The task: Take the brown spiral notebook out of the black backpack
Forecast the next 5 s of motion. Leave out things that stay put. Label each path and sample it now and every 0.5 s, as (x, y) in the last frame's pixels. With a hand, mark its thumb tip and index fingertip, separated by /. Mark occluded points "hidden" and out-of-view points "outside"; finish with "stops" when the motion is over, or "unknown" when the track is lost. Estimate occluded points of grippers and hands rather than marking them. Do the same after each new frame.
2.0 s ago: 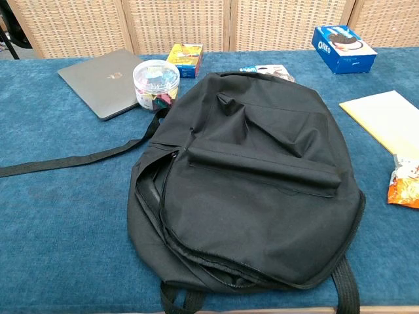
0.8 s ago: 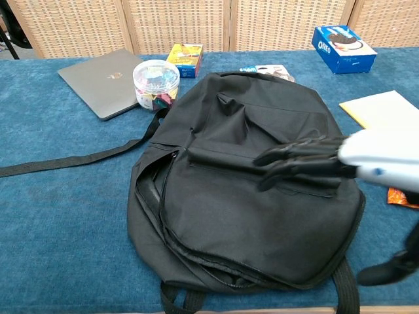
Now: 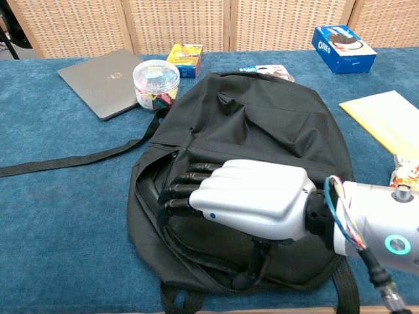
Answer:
black backpack: (245, 184) (245, 184) (244, 183) (242, 181) (241, 180) (241, 179) (240, 178) (240, 177) (240, 177) (240, 176) (241, 174)
brown spiral notebook: hidden hidden (258, 183) (258, 183) (258, 183) (258, 183) (258, 183) (258, 183) (258, 183) (258, 181) (260, 174)
left robot hand: outside outside outside outside (32, 227)/(80, 165) (97, 243)/(143, 183) (147, 253)/(185, 186) (192, 249)/(234, 201) (217, 240)/(261, 194) (238, 231)/(276, 195) (251, 218)/(283, 199)
right robot hand: (234, 284)/(161, 224) (219, 251)/(170, 208) (215, 185)/(196, 175) (202, 133)/(188, 116) (192, 109)/(181, 93) (190, 105)/(179, 89) (187, 98)/(177, 80) (179, 100)/(170, 81) (177, 99)/(169, 80) (183, 91)/(175, 70) (189, 83)/(181, 63)

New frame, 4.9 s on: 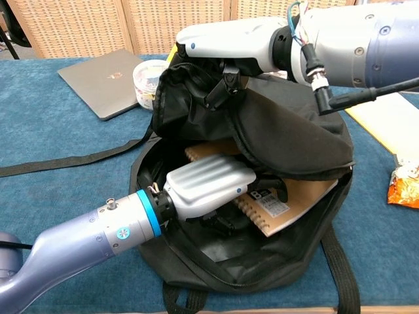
black backpack: (241, 174) (242, 172) (243, 168) (244, 166) (244, 167) (244, 167) (244, 167) (245, 168) (246, 169) stops
brown spiral notebook: (261, 175) (259, 169) (250, 163) (243, 161) (241, 165) (238, 165) (240, 152) (211, 73) (160, 33) (92, 16) (29, 48)
left robot hand: (251, 220)/(283, 201) (250, 207)/(283, 192) (238, 194)/(266, 182) (227, 179)/(254, 169) (223, 164)/(248, 157) (215, 150)/(240, 145) (193, 118)/(219, 103) (125, 27)/(160, 3) outside outside outside
right robot hand: (188, 84)/(181, 64) (192, 77)/(185, 57) (221, 55)/(214, 36) (247, 48)/(244, 32) (257, 55)/(256, 40) (258, 55)/(259, 41) (269, 58)/(271, 43) (283, 63)/(285, 48) (293, 72)/(296, 57) (298, 88)/(299, 73) (308, 103)/(305, 87)

